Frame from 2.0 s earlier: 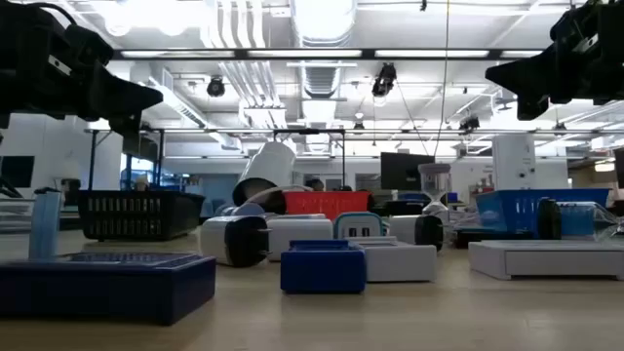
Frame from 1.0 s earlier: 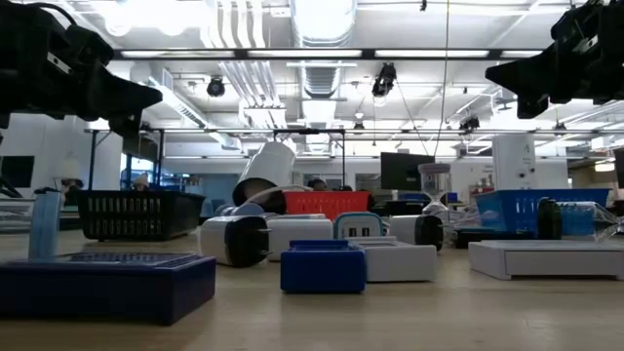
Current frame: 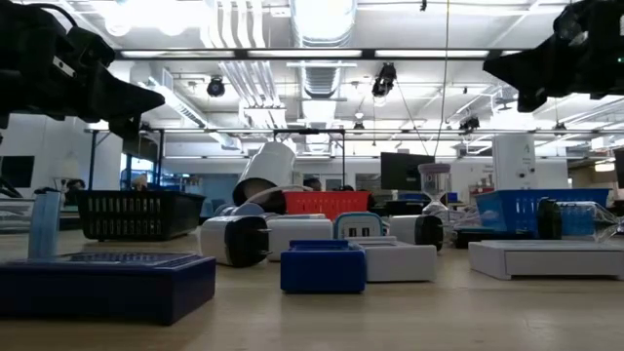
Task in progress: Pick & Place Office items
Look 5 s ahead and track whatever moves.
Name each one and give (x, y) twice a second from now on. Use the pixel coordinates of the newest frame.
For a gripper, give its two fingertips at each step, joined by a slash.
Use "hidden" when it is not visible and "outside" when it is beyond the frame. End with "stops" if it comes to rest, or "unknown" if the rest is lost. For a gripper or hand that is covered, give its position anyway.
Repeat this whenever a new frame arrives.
purple sand hourglass: (435, 198) (435, 198) (435, 198) (435, 198) (435, 198) (435, 198) (435, 198) (434, 188) (433, 173) (439, 149) (475, 95)
robot's left gripper: (163, 100)/(163, 100) (167, 108)/(167, 108) stops
robot's right gripper: (482, 65)/(482, 65) (458, 47)/(458, 51) (446, 56)/(445, 61) (437, 92)/(422, 99) (434, 132)/(417, 144) (435, 156)/(421, 167) (432, 173)/(419, 180) (433, 176)/(422, 181) (434, 177)/(425, 180) (437, 113)/(430, 121) (482, 67)/(476, 78)

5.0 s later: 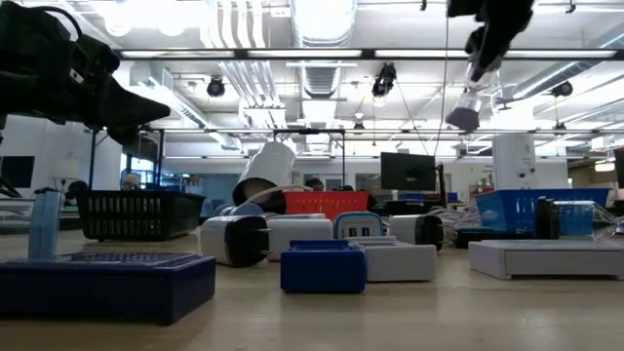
purple sand hourglass: (475, 95) (509, 106) (527, 113) (523, 107) (519, 100) (508, 140) (507, 174) (502, 194) stops
robot's right gripper: (482, 67)/(476, 78) (523, 86)/(514, 100) (541, 86)/(529, 103) (524, 62)/(515, 82) (525, 78)/(522, 89) (504, 123)/(502, 130) (503, 156)/(502, 161) (498, 177)/(497, 180) (496, 182)/(494, 186) (492, 159)/(490, 166) outside/(433, 6)

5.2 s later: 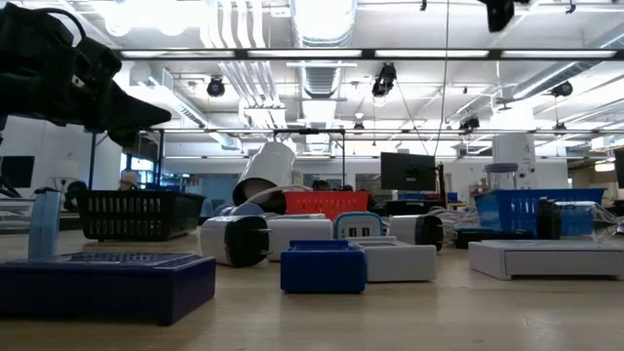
robot's left gripper: (169, 118)/(169, 118) (169, 118)/(169, 118) (169, 125)/(169, 125) (170, 126)/(170, 126) (172, 127)/(172, 127) (180, 95)/(180, 95) (208, 79)/(208, 79) (282, 45)/(282, 45) (390, 99)/(387, 93) (391, 181)/(384, 183) (387, 193)/(377, 197)
robot's right gripper: outside (474, 23)/(474, 23) (486, 39)/(486, 39) (482, 62)/(482, 62) (483, 56)/(483, 56) (482, 53)/(482, 53) (481, 56)/(481, 56) (481, 55)/(481, 55) (481, 56)/(481, 56) (480, 61)/(480, 61) (480, 62)/(480, 62)

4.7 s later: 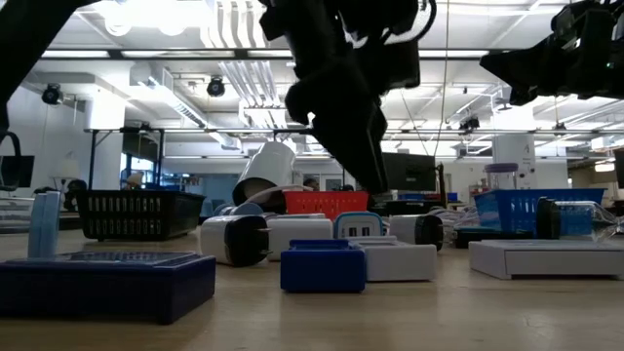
small dark navy box: hidden hidden hidden hidden (366, 214) (363, 213) (358, 159) (261, 32) (178, 9) (154, 36) (157, 53)
white battery charger: (391, 259) (391, 259) (392, 259) (397, 260) (404, 261) stops
robot's left gripper: (387, 189)/(378, 192) (385, 205)/(375, 211) (378, 220)/(364, 227) (379, 233)/(363, 244) (385, 229)/(370, 240) (376, 229)/(368, 235) (368, 188)/(367, 188) outside (184, 5)/(182, 0) (164, 36)/(161, 33) (168, 48)/(166, 44)
robot's right gripper: (480, 61)/(480, 61) (480, 63)/(480, 63) (479, 66)/(479, 66) (479, 67)/(479, 67) (479, 67)/(479, 67) (478, 70)/(478, 70) stops

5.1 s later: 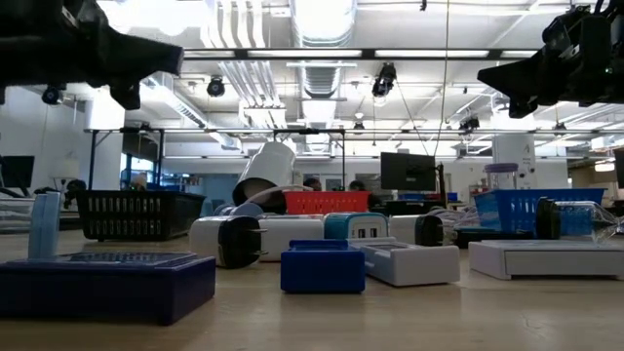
small dark navy box: (158, 56) (228, 50) (314, 129) (316, 181) (316, 205) (316, 209) hidden hidden hidden hidden hidden
robot's left gripper: (172, 53)/(170, 50) (251, 64)/(252, 62) (324, 142)/(324, 143) (325, 194)/(325, 195) (321, 202)/(321, 204) (321, 211)/(321, 212) (315, 216)/(315, 219) (315, 214)/(316, 220) (317, 181)/(318, 186) (273, 94)/(272, 93) (217, 19)/(217, 19)

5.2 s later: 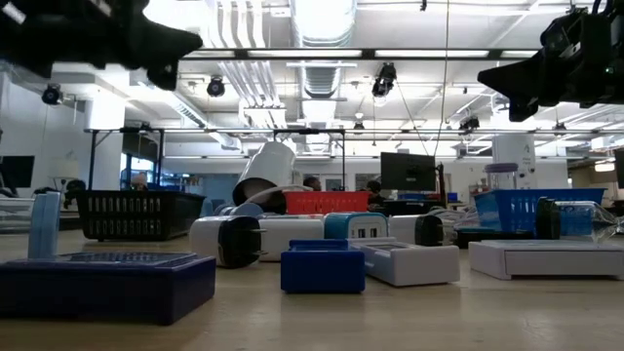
robot's left gripper: (199, 41)/(199, 41) (179, 70)/(179, 70) (175, 94)/(175, 94) (175, 94)/(175, 94) (175, 94)/(175, 94) (175, 94)/(175, 94) (176, 84)/(176, 84) (188, 56)/(188, 56) (188, 78)/(188, 78) (188, 61)/(188, 61) (188, 62)/(188, 62)
robot's right gripper: (478, 76)/(478, 76) (478, 79)/(478, 79) (478, 80)/(478, 80) (478, 80)/(478, 80) (478, 80)/(478, 80) (478, 84)/(478, 84) (478, 83)/(478, 83) (477, 79)/(477, 79) (450, 48)/(450, 49) (402, 30)/(401, 32) (410, 75)/(392, 82)

